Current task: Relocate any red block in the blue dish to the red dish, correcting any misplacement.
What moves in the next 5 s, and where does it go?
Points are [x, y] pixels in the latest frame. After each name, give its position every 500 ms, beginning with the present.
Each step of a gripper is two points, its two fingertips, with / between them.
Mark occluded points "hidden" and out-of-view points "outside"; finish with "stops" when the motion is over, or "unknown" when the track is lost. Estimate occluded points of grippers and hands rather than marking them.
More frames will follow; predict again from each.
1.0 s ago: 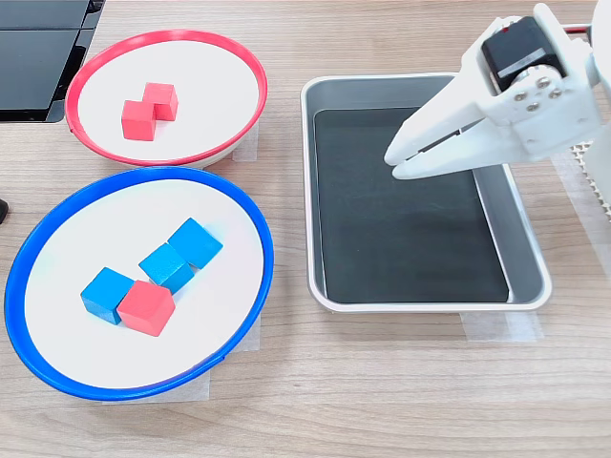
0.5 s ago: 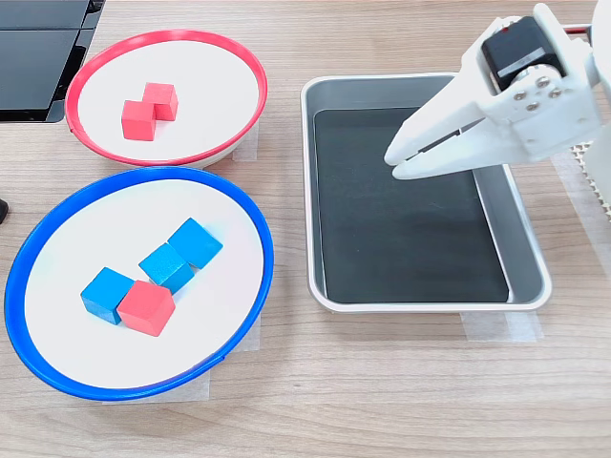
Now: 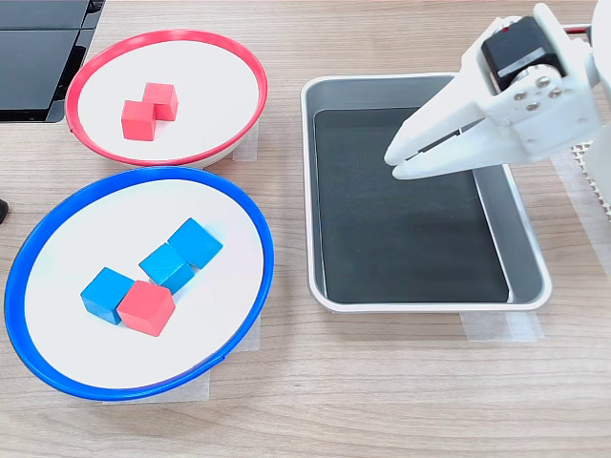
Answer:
red cube: [146, 307] [146, 307] [146, 307] [146, 307] [146, 307] [146, 307] [146, 307] [146, 307] [150, 307] [158, 307] [167, 287]
blue cube: [166, 268] [166, 268] [166, 268] [166, 268] [166, 268] [166, 268] [166, 268] [162, 267] [153, 264] [143, 260] [135, 257]
gripper: [394, 169]/[394, 169] [394, 169]/[394, 169] [397, 155]/[397, 155] [340, 94]/[340, 94] [201, 107]/[201, 107] [186, 235]/[175, 251] [192, 278]/[177, 307] [187, 297]/[172, 327] [164, 289]/[147, 317] [158, 282]/[152, 293] [166, 287]/[166, 288]

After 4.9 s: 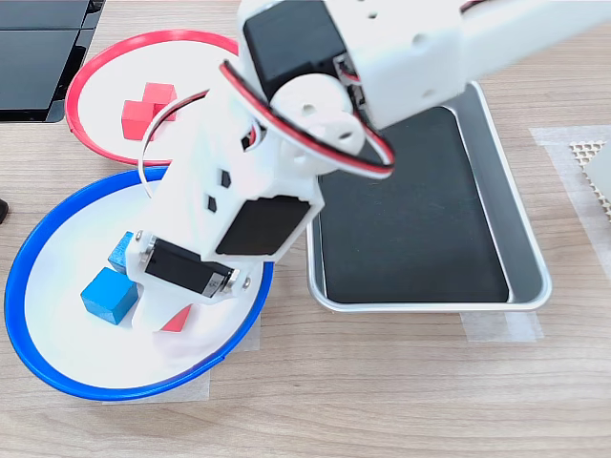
red cube: [165, 306] [174, 212] [182, 117] [184, 94] [181, 115] [180, 123] stops
gripper: [170, 293]/[169, 294] [141, 184]/[140, 185] [175, 60]/[174, 61] [198, 101]/[197, 102] [178, 101]/[170, 107] [173, 86]/[153, 98] [243, 84]/[243, 84] [360, 128]/[360, 128] [386, 163]/[386, 163] [391, 166]/[391, 165] [394, 166]/[393, 166]

